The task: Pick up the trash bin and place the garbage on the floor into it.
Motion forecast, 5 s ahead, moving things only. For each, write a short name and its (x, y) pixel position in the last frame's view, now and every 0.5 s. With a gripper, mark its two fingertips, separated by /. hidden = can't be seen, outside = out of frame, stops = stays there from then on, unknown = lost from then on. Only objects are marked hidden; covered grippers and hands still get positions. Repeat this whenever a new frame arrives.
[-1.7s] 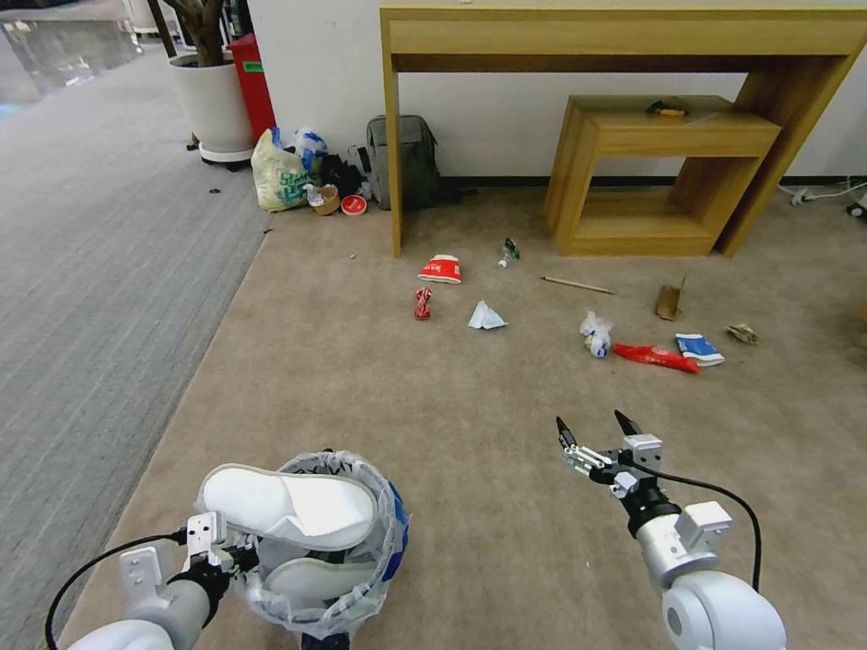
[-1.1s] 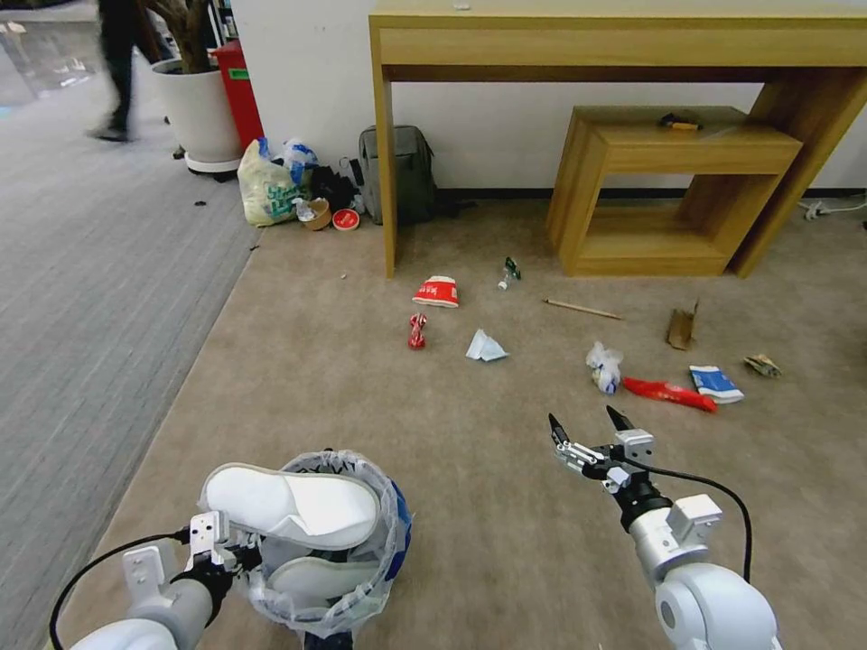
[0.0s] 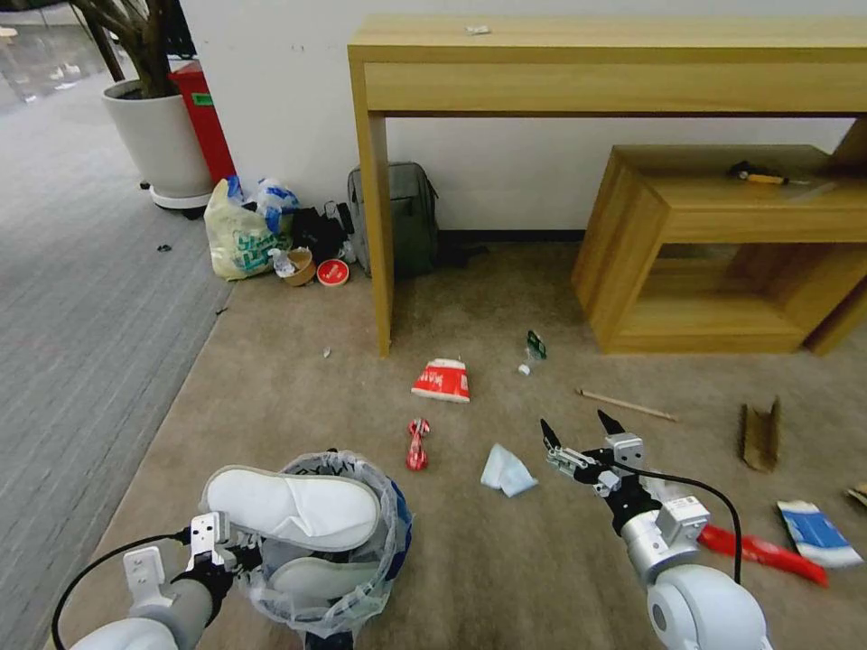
blue trash bin with plastic liner: (327, 544) (322, 541) (317, 538) (310, 536) (309, 536) (309, 534) (308, 531) (306, 527) (313, 523) (326, 515) (328, 516)
white slipper: (293, 508) (287, 506) (280, 503) (274, 503) (273, 503) (274, 501) (274, 497) (274, 493) (282, 488) (296, 480) (298, 480)
light blue face mask: (507, 471) (510, 486) (512, 497) (512, 497) (512, 497) (512, 496) (508, 489) (499, 453) (444, 401) (359, 408) (335, 464)
crushed red can: (417, 444) (418, 457) (419, 467) stops
long red wrapper: (759, 552) (769, 571) (778, 586) stops
crumpled white plastic bag: (667, 511) (674, 527) (680, 540) (680, 540) (680, 540) (680, 540) (680, 540) (680, 540) hidden (680, 540) (680, 540)
flattened blue paper cup: (818, 534) (829, 552) (837, 566) stops
robot's left gripper: (266, 529)/(267, 529) (265, 529)/(265, 529) (255, 525)/(256, 525) (249, 525)/(249, 525) (247, 527)/(248, 527) (249, 524)/(249, 524) (249, 523)/(249, 523) (249, 514)/(249, 514) (251, 514)/(251, 514) (274, 499)/(274, 499) (274, 500)/(274, 500)
robot's right gripper: (602, 413)/(544, 422) (606, 421)/(552, 427) (601, 447)/(561, 467) (561, 460)/(531, 487) (525, 467)/(497, 492) (506, 469)/(492, 481) (500, 473)/(500, 473) (504, 439)/(504, 439) (464, 356)/(464, 356) (326, 378)/(326, 378) (312, 439)/(312, 440)

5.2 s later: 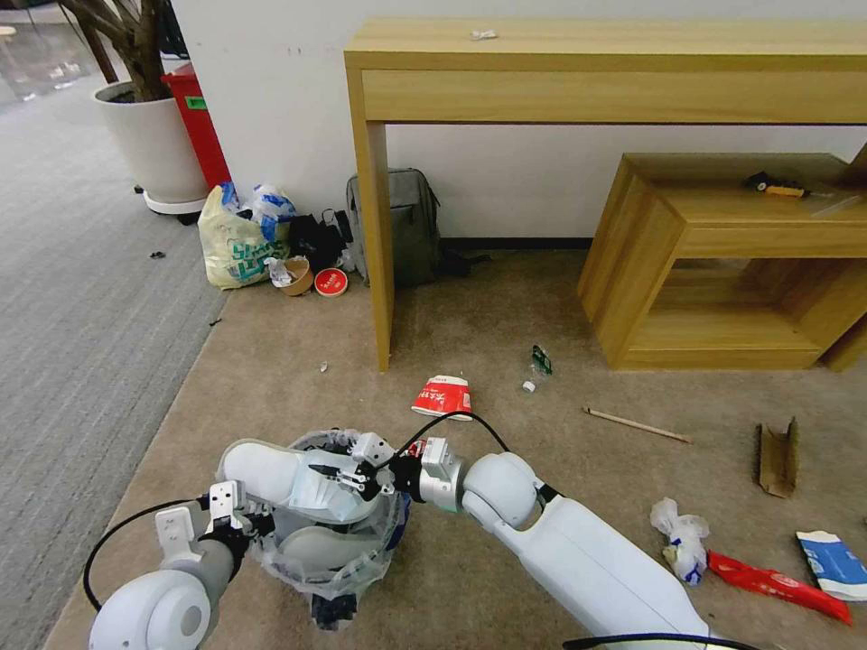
blue trash bin with plastic liner: (329, 516) (319, 520) (309, 523) (299, 524) (287, 519) (275, 515) (278, 513) (279, 512) (284, 514) (290, 514) (296, 511)
white slipper: (299, 481) (289, 485) (280, 489) (268, 490) (255, 488) (242, 485) (244, 482) (245, 481) (250, 482) (256, 483) (263, 482)
light blue face mask: (325, 486) (317, 489) (310, 492) (300, 492) (287, 488) (274, 483) (275, 481) (276, 479) (281, 482) (287, 486) (295, 492)
crushed red can: (419, 467) (419, 467) (419, 467) (419, 467) (419, 467) (419, 467) (415, 470) (417, 470) (427, 412) (401, 393) (324, 435)
robot's left gripper: (275, 500)/(275, 500) (266, 506)/(267, 506) (254, 511)/(254, 511) (245, 515)/(245, 515) (233, 510)/(233, 510) (218, 507)/(218, 507) (219, 505)/(219, 505) (219, 504)/(219, 504) (222, 503)/(222, 503) (232, 504)/(232, 504) (240, 502)/(240, 502)
robot's right gripper: (319, 448)/(313, 458) (339, 419)/(315, 462) (417, 371)/(381, 408) (435, 420)/(401, 446) (444, 442)/(407, 459) (429, 460)/(391, 472) (424, 462)/(397, 470) (416, 466)/(410, 468) (425, 432)/(419, 433) (405, 349)/(399, 352) (280, 393)/(272, 399)

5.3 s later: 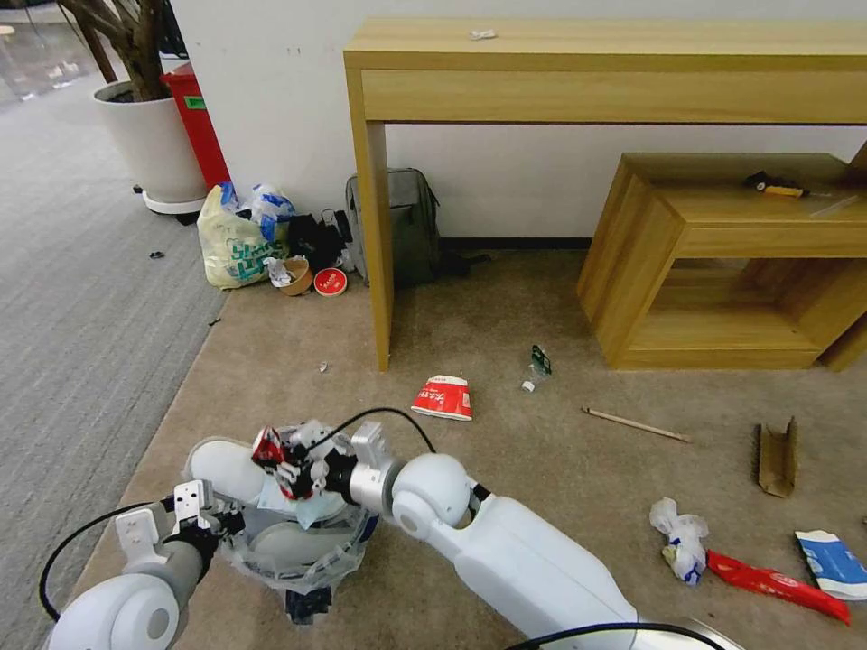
white slipper: (267, 481) (281, 496) (286, 509) stops
light blue face mask: (299, 496) (315, 504) (317, 506) (317, 502) (315, 506) (314, 506) (315, 509) (317, 507) stops
crushed red can: (278, 460) (291, 474) (297, 452) (310, 438) (313, 459) (323, 495) (321, 493) (326, 491) stops
long red wrapper: (778, 586) (778, 586) (778, 586) (778, 586) (778, 586) (778, 586) (778, 586) (778, 586) (778, 586) (763, 574) (738, 554)
crumpled white plastic bag: (680, 540) (680, 540) (680, 540) (680, 540) (680, 540) (680, 540) (680, 540) (680, 540) (680, 540) (668, 531) (648, 514)
flattened blue paper cup: (837, 566) (837, 566) (837, 566) (837, 566) (837, 566) (837, 566) (837, 566) (837, 566) (837, 566) (822, 555) (796, 536)
robot's right gripper: (264, 442)/(256, 448) (282, 474)/(275, 480) (302, 449)/(275, 472) (322, 426)/(275, 462) (315, 439)/(267, 475) (298, 424)/(247, 462) (398, 362)/(349, 386) (549, 387)/(497, 399) (625, 410)/(565, 417) (651, 422)/(587, 428) (645, 423)/(581, 429)

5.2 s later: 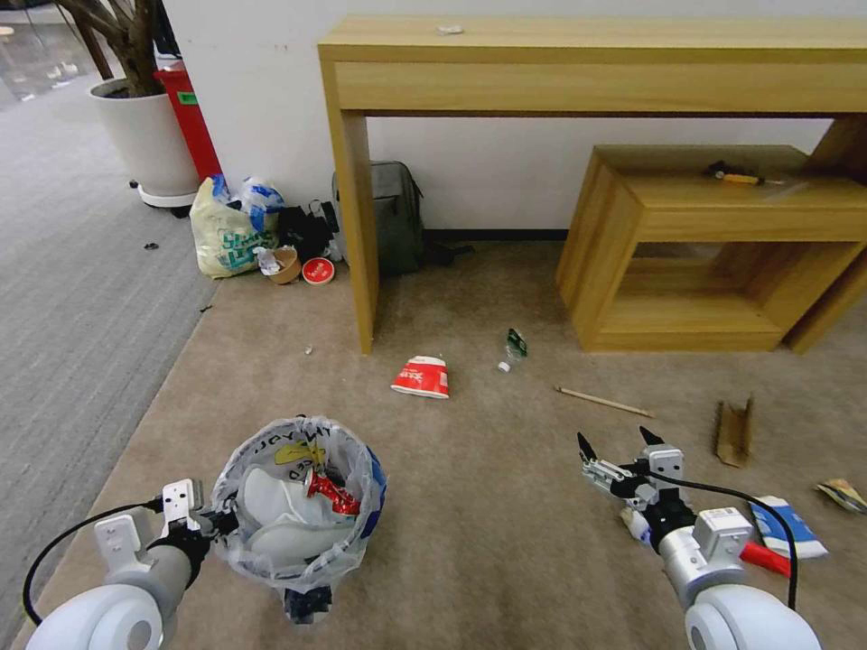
long red wrapper: (727, 546) (644, 528) (567, 523) (550, 523) (551, 523) (551, 523) (552, 519) (542, 469) (414, 386) (291, 398) (287, 454)
crumpled white plastic bag: (639, 508) (564, 490) (490, 486) (473, 485) (474, 485) (474, 485) (474, 485) (474, 485) (474, 485) hidden (474, 485)
flattened blue paper cup: (786, 528) (703, 510) (627, 506) (612, 506) stops
robot's left gripper: (239, 493)/(240, 493) (242, 497)/(243, 497) (245, 498)/(246, 497) (245, 501)/(245, 501) (243, 499)/(244, 499) (239, 494)/(239, 494) (240, 493)/(241, 492) (240, 489)/(240, 489) (250, 489)/(251, 489) (253, 490)/(253, 490) (257, 487)/(257, 487)
robot's right gripper: (644, 429)/(581, 434) (639, 429)/(577, 435) (634, 430)/(573, 436) (622, 450)/(575, 472) (603, 491)/(575, 528) (564, 498)/(547, 526) (553, 515)/(547, 523) (548, 488)/(548, 488) (480, 372)/(480, 372) (286, 378)/(286, 378) (280, 435)/(280, 435)

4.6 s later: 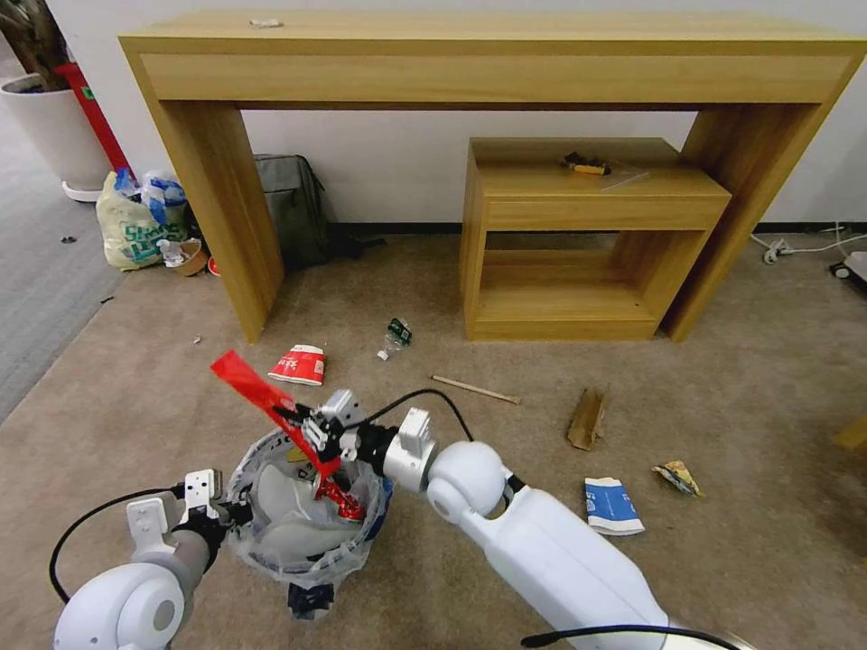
long red wrapper: (276, 413) (290, 464) (299, 478) (297, 478) (296, 478) (294, 478) (295, 478) (298, 478) (303, 479) stops
crumpled white plastic bag: hidden (474, 485) hidden hidden hidden (477, 486) (475, 461) (449, 399) (351, 429) (308, 467) (321, 490)
robot's right gripper: (279, 393)/(279, 393) (285, 437)/(279, 443) (325, 394)/(295, 421) (479, 404)/(436, 418) (498, 462)/(456, 468) (493, 482)/(461, 485) (485, 464)/(476, 465) (467, 373)/(467, 373) (332, 368)/(332, 369) (309, 458)/(308, 458) (325, 466)/(305, 487)

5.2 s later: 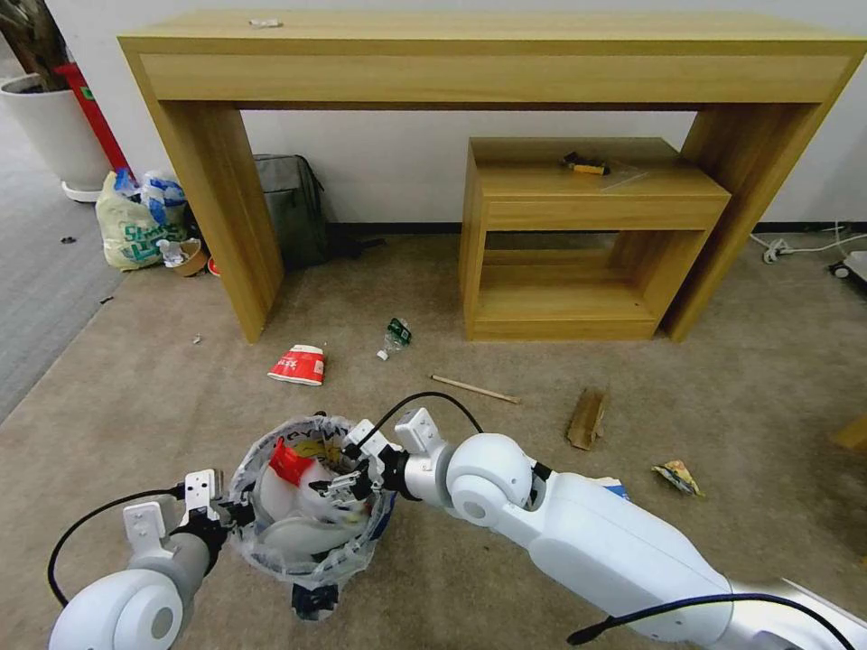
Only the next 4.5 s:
flattened blue paper cup: (612, 506) (612, 506) (612, 506) (612, 506) (612, 506) (612, 506) (609, 504) (604, 485) (567, 414) (393, 358)
robot's right gripper: (342, 451)/(312, 482) (357, 408)/(310, 448) (504, 392)/(458, 413) (635, 471)/(585, 479) (646, 510)/(595, 512) (631, 510)/(583, 509) (621, 513)/(590, 512) (610, 507)/(602, 506) (600, 430)/(600, 430) (436, 353)/(436, 353)

